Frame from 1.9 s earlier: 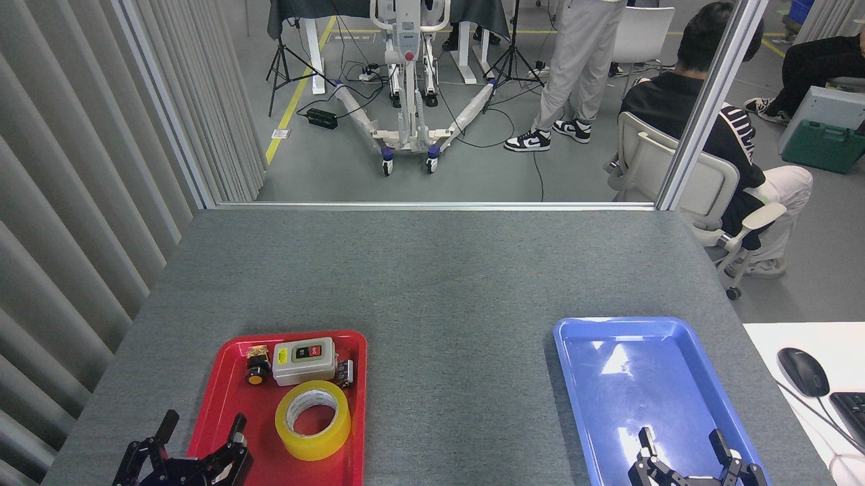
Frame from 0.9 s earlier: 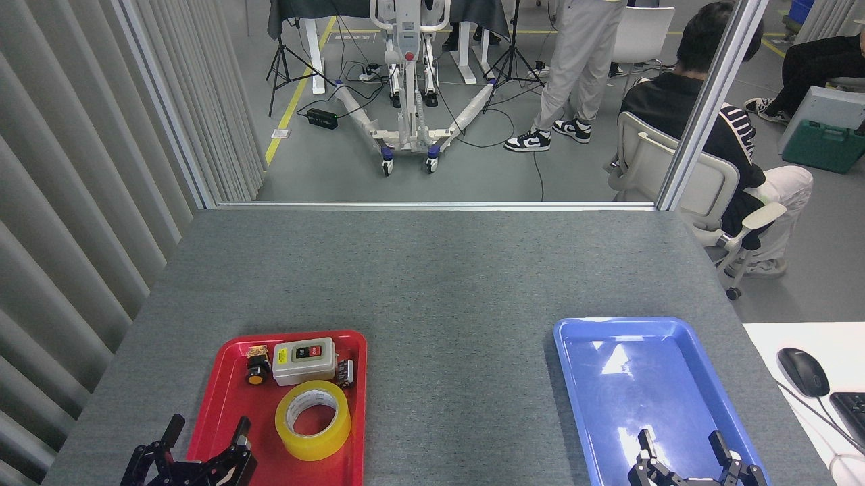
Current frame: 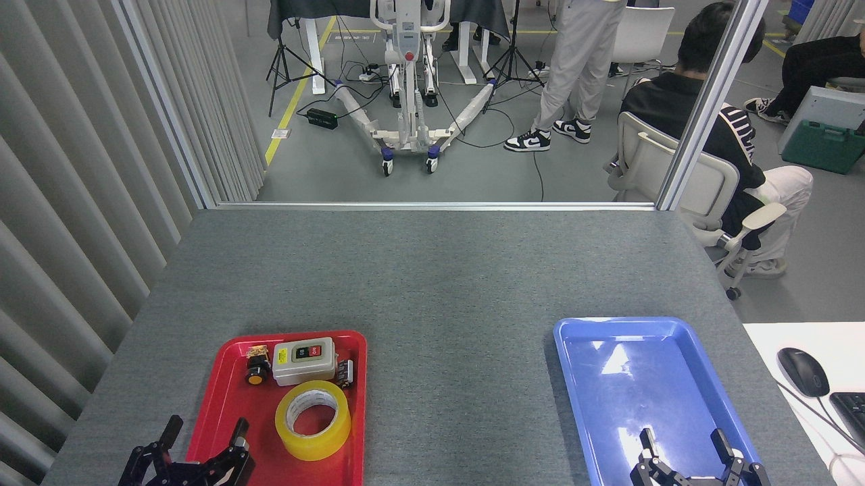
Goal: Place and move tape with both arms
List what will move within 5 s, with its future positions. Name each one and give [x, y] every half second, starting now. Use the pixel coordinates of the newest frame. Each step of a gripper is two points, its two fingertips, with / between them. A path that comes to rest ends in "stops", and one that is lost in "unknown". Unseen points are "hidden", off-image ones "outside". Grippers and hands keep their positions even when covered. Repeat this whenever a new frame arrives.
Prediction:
yellow tape roll: [312, 420] [312, 420] [312, 420] [312, 420] [312, 420] [310, 422] [308, 423] [316, 411] [349, 370] [439, 354] [512, 390]
robot's left gripper: [180, 413]/[241, 415] [176, 386]/[236, 387] [240, 383]/[289, 386] [247, 385]/[295, 388] [243, 401]/[291, 407] [241, 407]/[289, 415] [264, 412]/[293, 422] [296, 421]/[296, 421] [338, 340]/[338, 340] [459, 355]/[459, 355] [502, 368]/[502, 368]
robot's right gripper: [712, 429]/[646, 430] [713, 430]/[647, 431] [713, 430]/[647, 431] [713, 430]/[647, 431] [712, 431]/[646, 431] [711, 431]/[645, 432] [711, 432]/[645, 433] [710, 433]/[643, 434] [707, 433]/[641, 435] [695, 429]/[632, 439] [654, 450]/outside

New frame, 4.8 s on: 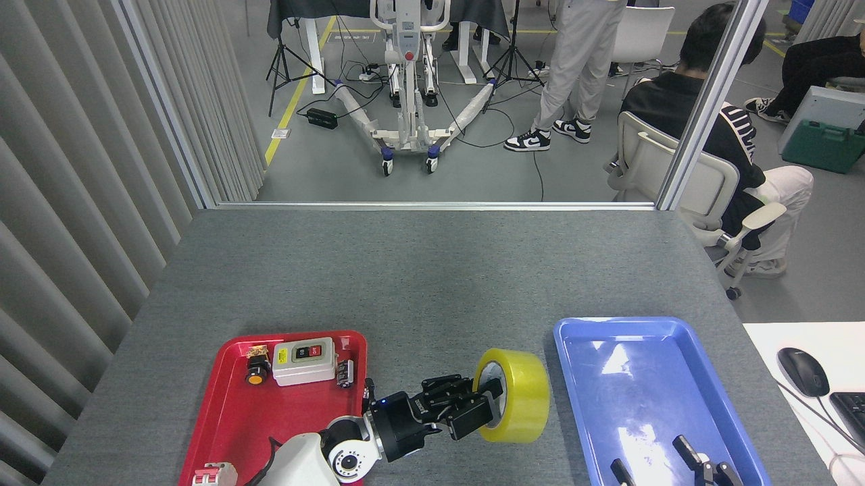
yellow tape roll: [512, 396] [515, 388] [537, 405] [558, 426] [571, 432] [642, 451] [740, 420] [703, 384] [694, 404] [650, 391] [643, 389]
robot's left gripper: [503, 377]/[503, 377] [504, 366]/[504, 366] [535, 392]/[535, 392] [548, 402]/[548, 402] [530, 395]/[553, 422] [498, 368]/[519, 389] [292, 370]/[336, 376] [215, 434]/[274, 424] [216, 437]/[275, 427] [218, 437]/[277, 428] [223, 433]/[282, 425]
robot's right gripper: [672, 437]/[614, 461] [635, 437]/[589, 481] [577, 404]/[536, 455] [550, 431]/outside [528, 462]/[528, 462] [594, 456]/[594, 456] [694, 410]/[694, 410] [656, 380]/[656, 380] [677, 400]/[631, 396] [675, 389]/[625, 387] [742, 375]/[686, 379]

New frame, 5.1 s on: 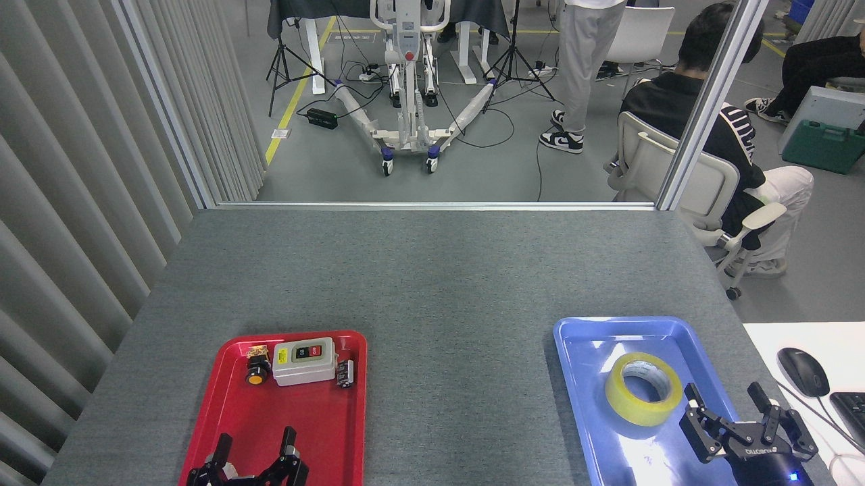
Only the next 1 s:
robot's left gripper: [226, 431]/[285, 424] [212, 423]/[269, 420] [218, 388]/[277, 391]
robot's right gripper: [749, 383]/[690, 385] [750, 406]/[687, 406] [740, 422]/[676, 422]

